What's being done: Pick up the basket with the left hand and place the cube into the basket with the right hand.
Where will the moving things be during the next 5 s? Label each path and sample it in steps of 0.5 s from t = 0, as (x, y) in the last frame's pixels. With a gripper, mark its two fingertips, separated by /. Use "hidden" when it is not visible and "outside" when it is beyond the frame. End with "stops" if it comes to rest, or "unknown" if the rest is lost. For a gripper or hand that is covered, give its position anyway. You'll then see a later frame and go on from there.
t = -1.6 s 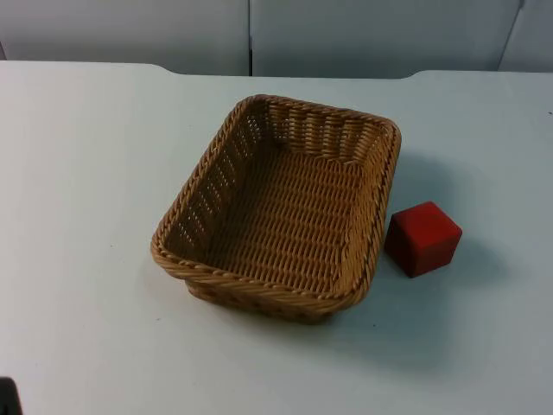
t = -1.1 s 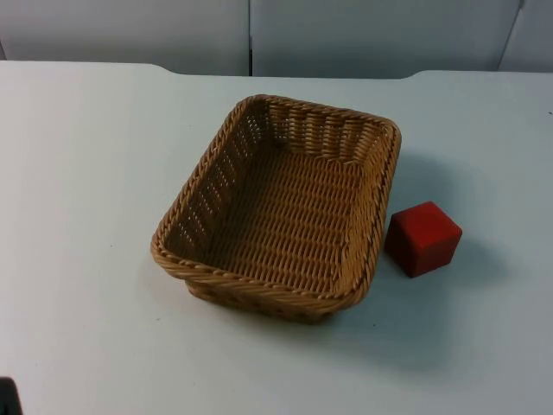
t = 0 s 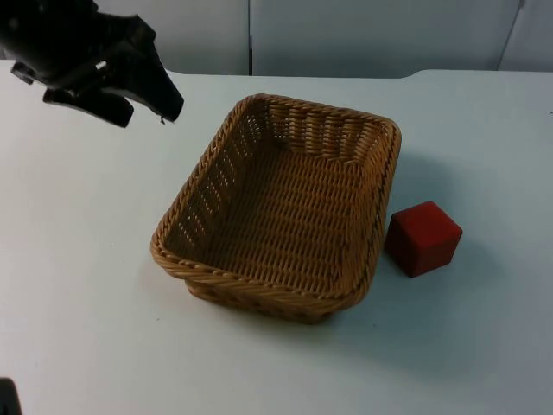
brown wicker basket: (279, 208) (272, 211) (265, 213) (249, 195) (226, 144) (226, 145) (222, 137) (218, 128) (218, 126) (217, 122) (213, 115)
left gripper: (176, 112)/(127, 118) (184, 141)/(148, 143) (191, 170)/(168, 169) (183, 155)/(164, 152) (157, 99)/(135, 95) (157, 100)/(135, 97) (155, 94)/(133, 91) (152, 87)/(131, 84) (151, 86)/(130, 83) (150, 83)/(130, 81) (147, 78)/(127, 76)

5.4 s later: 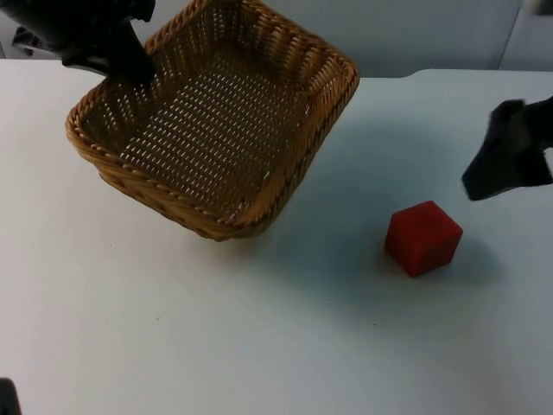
brown wicker basket: (213, 115) (213, 115) (213, 115) (213, 115) (212, 115) (210, 117) (207, 119) (206, 120) (228, 142) (258, 189) (261, 204)
red cube: (423, 239) (423, 239) (423, 239) (417, 235) (382, 112) (333, 91) (277, 140) (243, 169) (262, 185) (283, 224) (281, 236)
left gripper: (147, 78)/(127, 76) (147, 78)/(127, 76) (147, 78)/(127, 76) (147, 78)/(127, 76) (147, 78)/(127, 76) (145, 79)/(126, 77) (143, 80)/(123, 78) (142, 80)/(122, 79) (164, 101)/(144, 99) (185, 119)/(163, 118) (168, 70)/(139, 68)
right gripper: (469, 190)/(473, 176) (425, 257)/(425, 207) (410, 268)/(409, 218) (410, 247)/(397, 225) (372, 123)/(354, 99) (328, 66)/(306, 46) (280, 54)/(255, 40) outside outside outside outside

